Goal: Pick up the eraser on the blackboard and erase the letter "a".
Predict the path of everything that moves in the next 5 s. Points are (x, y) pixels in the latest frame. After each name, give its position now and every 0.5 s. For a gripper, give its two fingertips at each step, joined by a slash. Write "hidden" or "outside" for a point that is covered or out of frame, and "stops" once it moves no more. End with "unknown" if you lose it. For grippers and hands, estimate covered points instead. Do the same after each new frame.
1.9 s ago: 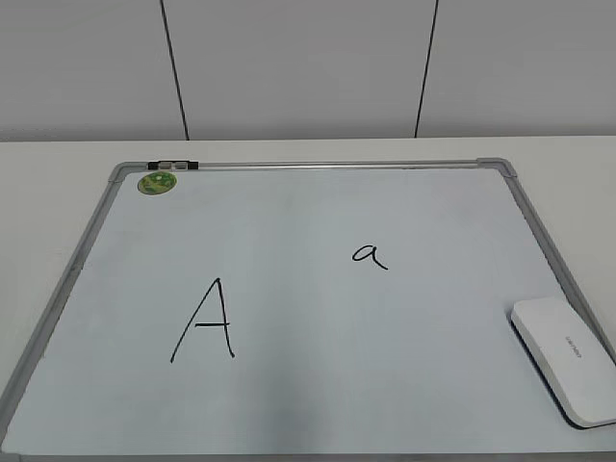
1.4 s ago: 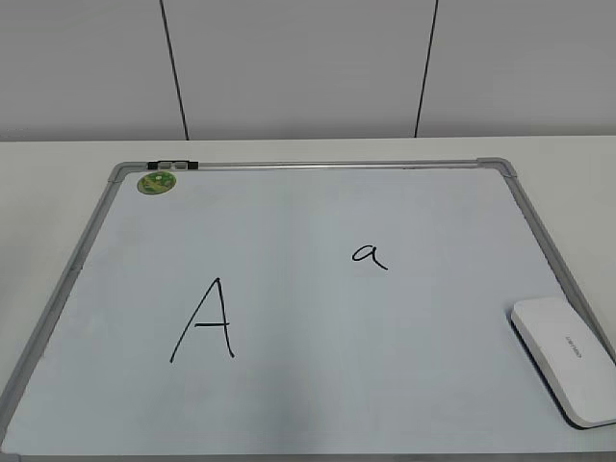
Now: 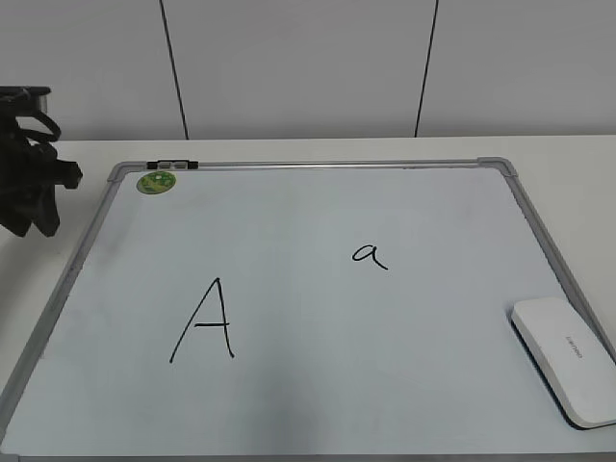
white board eraser: (569, 361) (569, 361) (569, 361) (569, 361) (569, 361) (569, 361) (569, 361) (569, 361) (569, 361) (548, 346) (513, 320)
robot's left gripper: (64, 207)/(88, 208) (82, 255)/(104, 255) (93, 256)/(99, 256) stops
robot's right gripper: outside outside outside outside outside (602, 332)/outside (568, 349)/outside (550, 362)/(606, 349) (540, 369)/(595, 358) (542, 364)/(587, 357) (517, 343)/(563, 343)

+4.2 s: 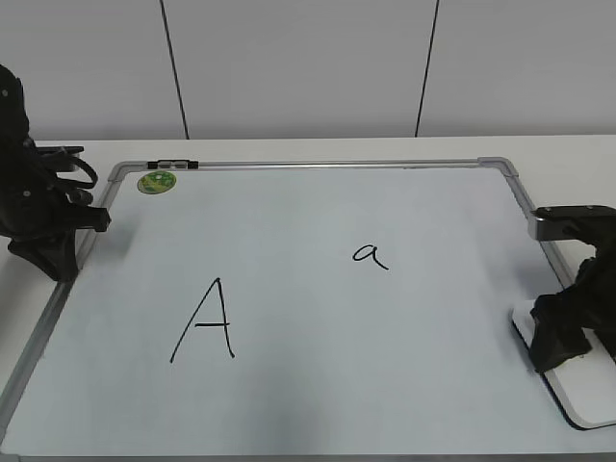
white board eraser: (569, 361) (534, 335) (499, 310) (450, 278) (400, 245) (390, 221) (381, 197) (401, 196) (474, 237) (547, 279) (555, 285)
robot's right gripper: (540, 366)/(590, 357) (540, 363)/(585, 357) (489, 302)/(533, 303) (404, 257)/(443, 252) (373, 249)/(411, 244) (328, 268)/(365, 258) (297, 271)/(335, 260) (400, 164)/(442, 159) (489, 240)/(537, 238) (523, 287)/(573, 288) (521, 285)/(568, 287)

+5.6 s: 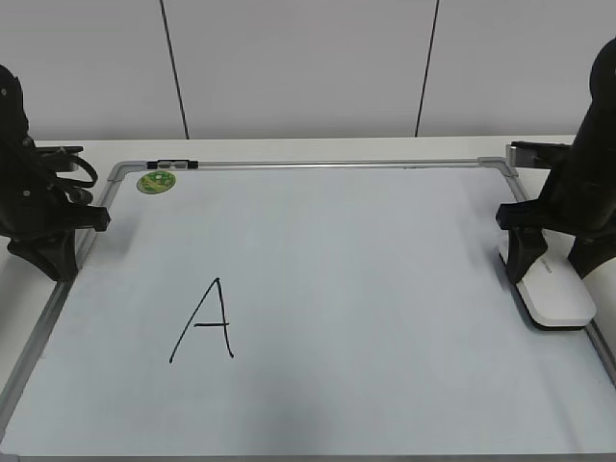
robot's left gripper: (97, 256)/(103, 256) (97, 256)/(103, 256) (97, 257)/(103, 256) (97, 257)/(103, 256) (89, 255)/(108, 255) (59, 225)/(113, 225) (26, 179)/(69, 181) outside outside outside outside
robot's right gripper: (517, 277)/(563, 279) (514, 268)/(560, 269) (517, 267)/(562, 267) (513, 266)/(565, 266) (529, 225)/(584, 222) (532, 226)/(586, 224) (531, 185)/(585, 188) (541, 104)/(603, 106) outside outside outside

